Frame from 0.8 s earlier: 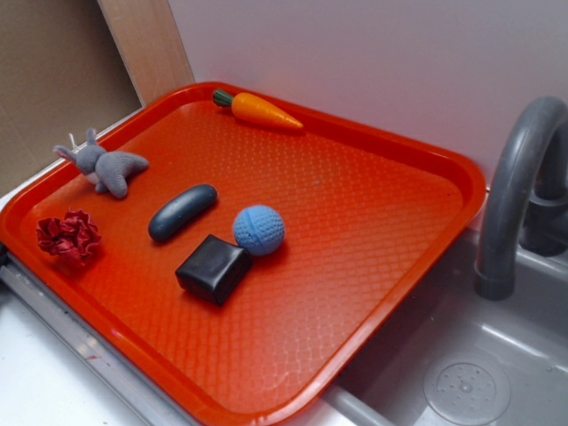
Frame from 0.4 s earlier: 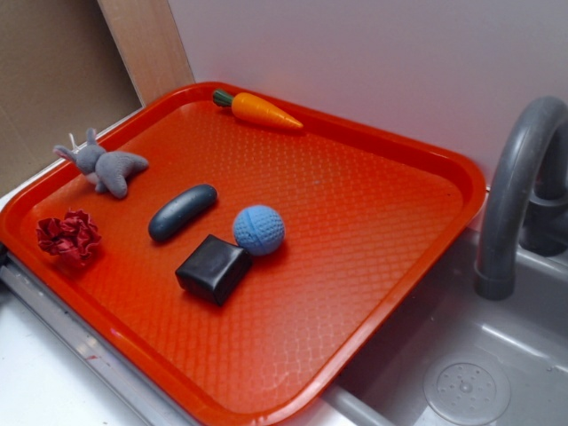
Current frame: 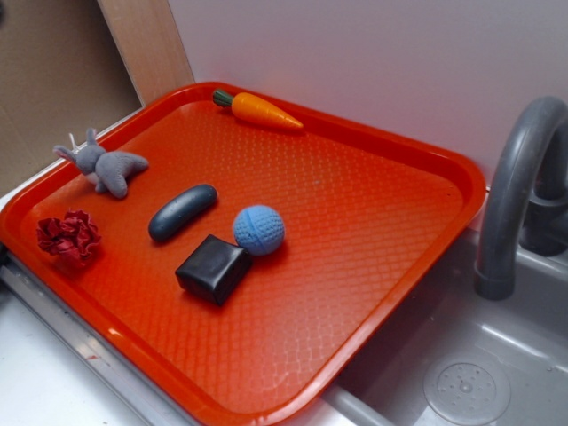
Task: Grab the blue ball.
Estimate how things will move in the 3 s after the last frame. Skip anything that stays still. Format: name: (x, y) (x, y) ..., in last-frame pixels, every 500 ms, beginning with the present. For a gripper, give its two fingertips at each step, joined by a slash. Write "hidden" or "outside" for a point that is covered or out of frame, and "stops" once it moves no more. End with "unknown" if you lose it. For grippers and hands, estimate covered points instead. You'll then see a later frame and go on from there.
blue ball: (258, 230) (258, 230) (254, 229) (244, 227) (234, 225) (200, 208) (110, 128)
black box: (213, 270) (213, 270) (211, 270) (206, 270) (201, 271) (195, 276) (193, 277)
robot's right gripper: outside (106, 93)/(136, 97) (189, 138)/(227, 158) (246, 202)/(282, 239) (217, 230)/(254, 267) (207, 238)/(235, 264) (111, 133)/(138, 141)

